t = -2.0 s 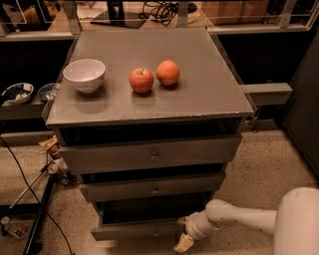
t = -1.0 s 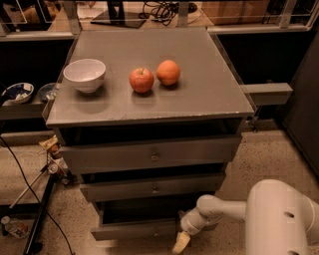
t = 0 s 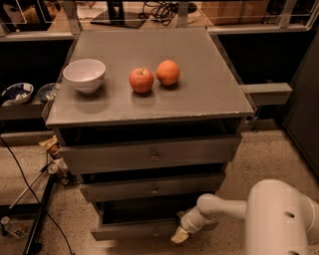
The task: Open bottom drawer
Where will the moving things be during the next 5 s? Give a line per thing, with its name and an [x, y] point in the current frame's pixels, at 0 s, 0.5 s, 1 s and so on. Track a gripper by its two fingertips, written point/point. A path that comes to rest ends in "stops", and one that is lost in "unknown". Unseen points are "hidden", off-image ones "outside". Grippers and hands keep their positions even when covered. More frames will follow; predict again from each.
robot gripper: [173, 241]/[177, 215] [174, 234]/[177, 221] [175, 232]/[176, 223] [175, 231]/[176, 222] [175, 231]/[176, 222] [175, 231]/[176, 222] [176, 231]/[177, 222] [176, 231]/[177, 222] [176, 231]/[177, 222] [175, 232]/[177, 220] [176, 241]/[180, 214]

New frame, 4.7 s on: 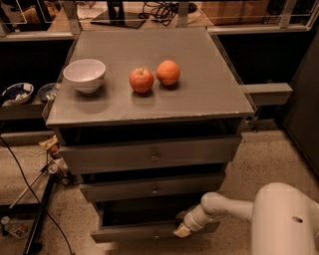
robot gripper: [175, 233]/[176, 219] [177, 245]/[181, 212] [179, 251]/[186, 211] [180, 252]/[188, 212] [178, 252]/[186, 213] [178, 247]/[185, 215] [177, 243]/[184, 216] [177, 239]/[183, 218] [179, 236]/[182, 222] stops

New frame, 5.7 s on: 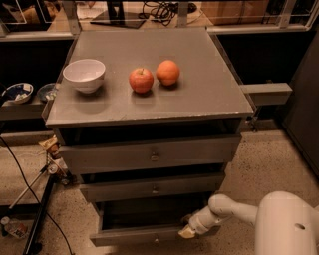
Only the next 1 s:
robot gripper: [180, 234]/[182, 224] [179, 240]/[182, 220] [181, 251]/[188, 215]

